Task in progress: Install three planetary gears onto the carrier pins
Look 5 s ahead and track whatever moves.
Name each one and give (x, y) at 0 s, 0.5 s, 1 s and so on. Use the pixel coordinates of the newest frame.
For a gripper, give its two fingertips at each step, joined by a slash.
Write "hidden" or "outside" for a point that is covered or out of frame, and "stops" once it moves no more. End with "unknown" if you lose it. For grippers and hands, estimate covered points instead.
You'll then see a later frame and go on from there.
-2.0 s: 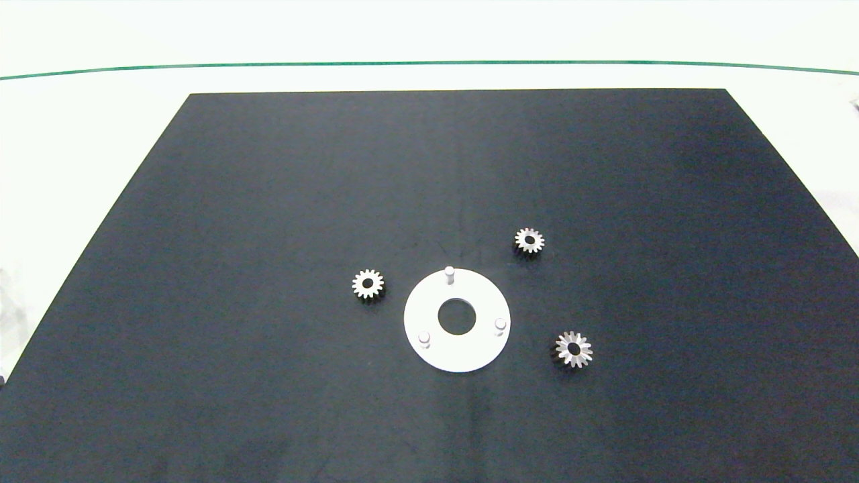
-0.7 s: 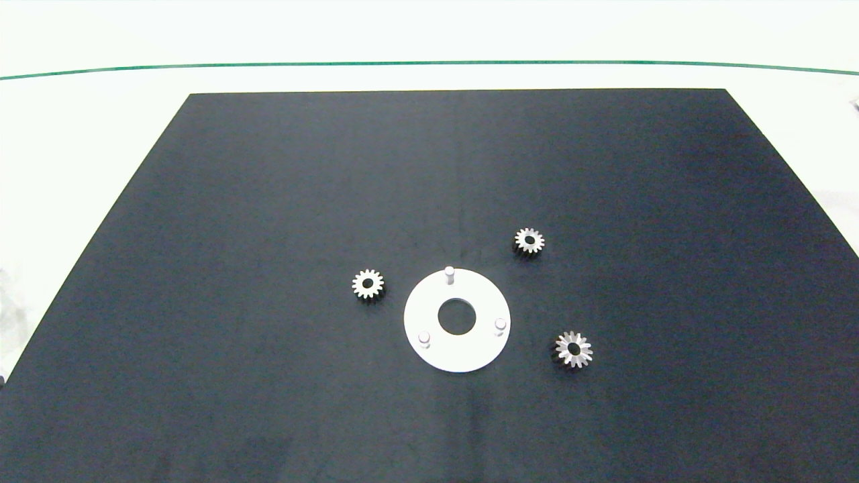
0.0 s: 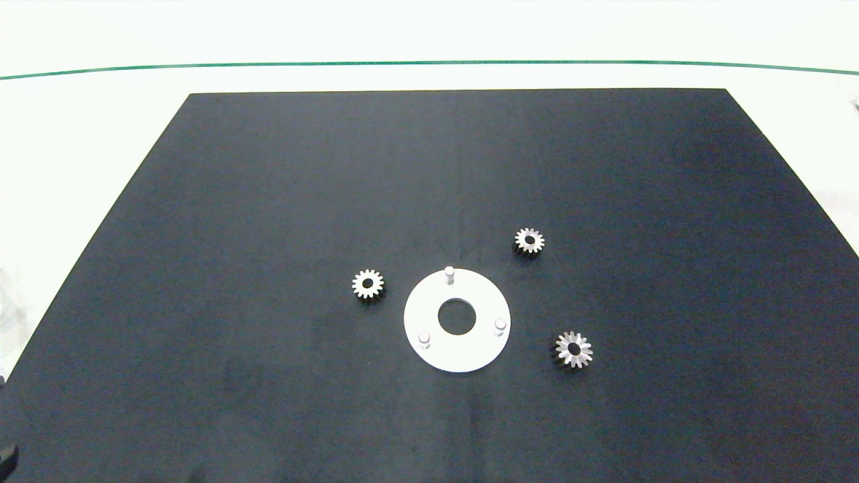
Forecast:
small silver gear: (573, 352) (573, 352) (573, 352) (573, 352) (573, 352) (573, 352) (573, 352) (573, 352) (573, 352) (555, 335) (537, 318)
robot's left gripper: outside outside/(61, 301) outside/(95, 293) outside/(100, 293) outside/(96, 291) stops
robot's right gripper: outside (773, 400)/(847, 349) (643, 364)/(700, 307) (583, 366)/(634, 310) (555, 370)/(604, 315) (545, 369)/(587, 320) (549, 369)/(583, 328) (553, 364)/(581, 332) (557, 361)/(578, 338) (561, 358)/(574, 343) (537, 328)/(550, 313)

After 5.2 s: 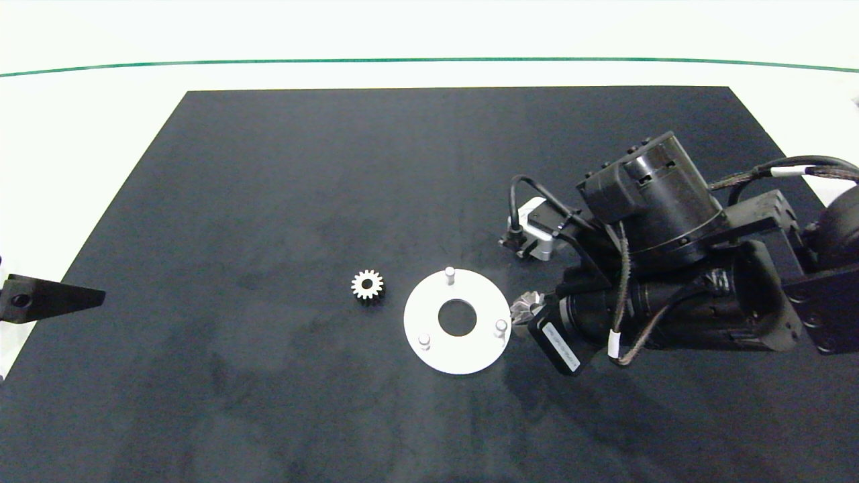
small silver gear: (530, 311) (520, 315) (510, 319) (505, 323) (503, 327) stops
robot's right gripper: (521, 316)/(535, 302) (500, 320)/(514, 306) (498, 325)/(511, 311) (496, 326)/(510, 313) (476, 351)/(528, 297) (476, 348)/(528, 294) (516, 243)/(577, 209) (523, 230)/(583, 205) (506, 237)/(564, 213) (503, 239)/(550, 220) (506, 243)/(544, 228)

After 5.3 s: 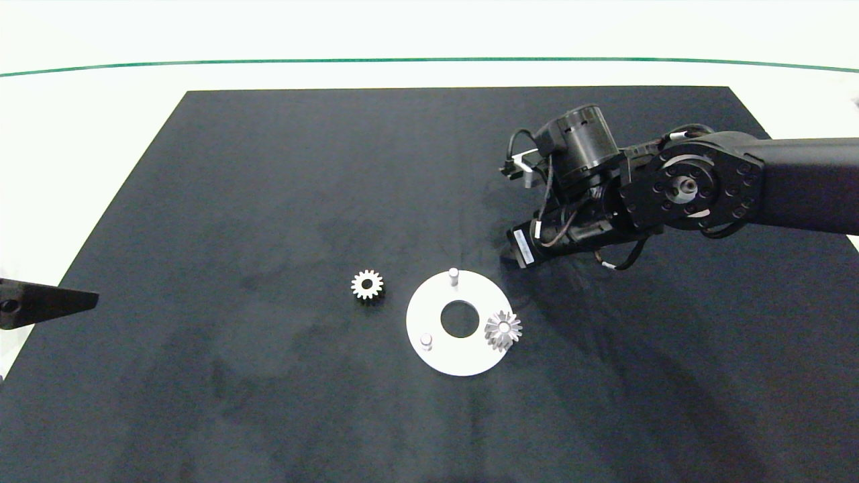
robot's right gripper: (507, 246)/(540, 232) (510, 246)/(534, 236) (506, 241)/(522, 234) (464, 249)/(472, 245) (449, 261)/(458, 256) (444, 264)/(452, 259) (444, 266)/(453, 261) (447, 265)/(455, 260) (448, 270)/(457, 265) (421, 285)/(481, 250) (422, 280)/(483, 245)

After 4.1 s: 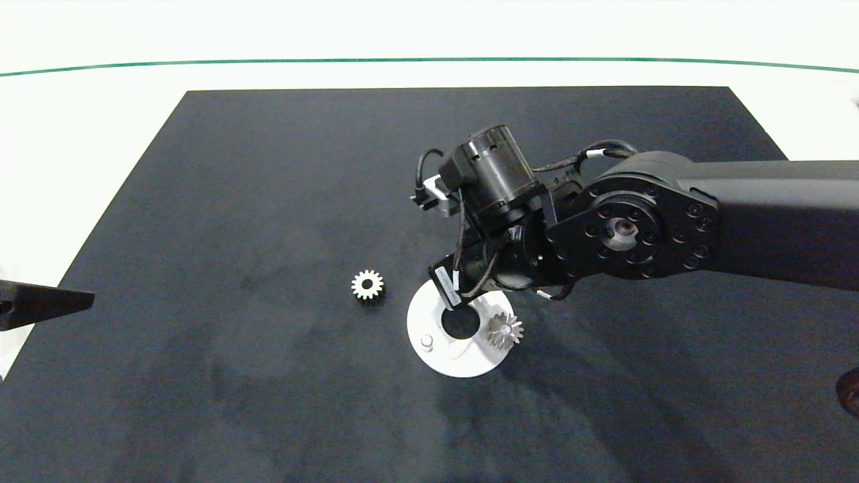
robot's left gripper: outside/(80, 294) outside/(80, 294) outside/(81, 296) (48, 231)/(150, 258) (192, 231)/(276, 279) (338, 241)/(406, 289) (344, 232)/(407, 266) (340, 252)/(402, 280) (340, 258)/(400, 283) (336, 267)/(386, 288) (339, 272)/(380, 288)
robot's right gripper: (448, 270)/(457, 265) (421, 284)/(481, 249) (426, 278)/(488, 244) (615, 252)/(702, 217) (820, 282)/outside outside outside outside outside outside outside

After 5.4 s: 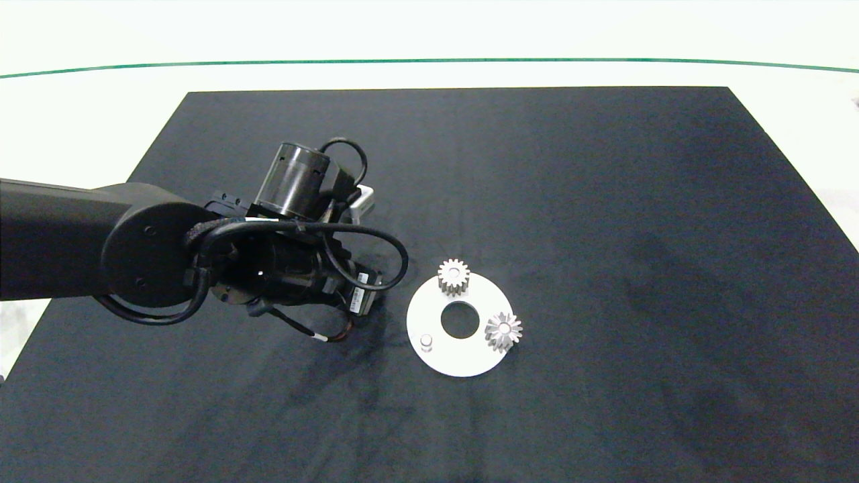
robot's left gripper: (340, 271)/(373, 285) (342, 276)/(366, 286) (351, 278)/(369, 286) (330, 274)/(391, 302) (333, 273)/(395, 301) (344, 266)/(403, 291) (348, 269)/(397, 291) (352, 273)/(392, 290) (355, 272)/(389, 286) stops
robot's right gripper: outside outside (858, 271)/outside (856, 272)/outside (856, 272)/outside (856, 273)/outside (856, 272)/outside stops

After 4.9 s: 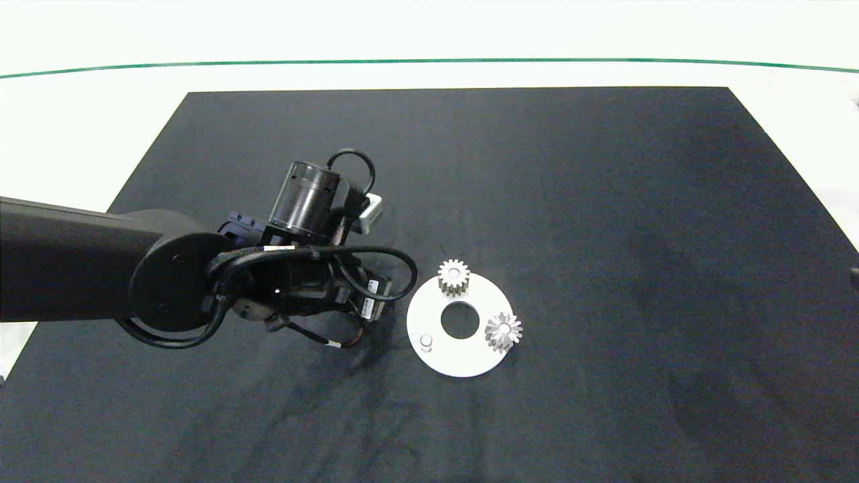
small silver gear: hidden hidden hidden (368, 283) (358, 283) (404, 322) (419, 331) (427, 334) (430, 335) (429, 338) (427, 342)
robot's left gripper: (349, 274)/(384, 288) (353, 275)/(383, 287) (356, 275)/(378, 284) (357, 275)/(376, 284) (348, 271)/(370, 281) (393, 310)/(416, 328) (410, 315)/(431, 332) (415, 318)/(436, 335) (419, 321)/(439, 338) (417, 323)/(437, 341) (396, 307)/(458, 362)

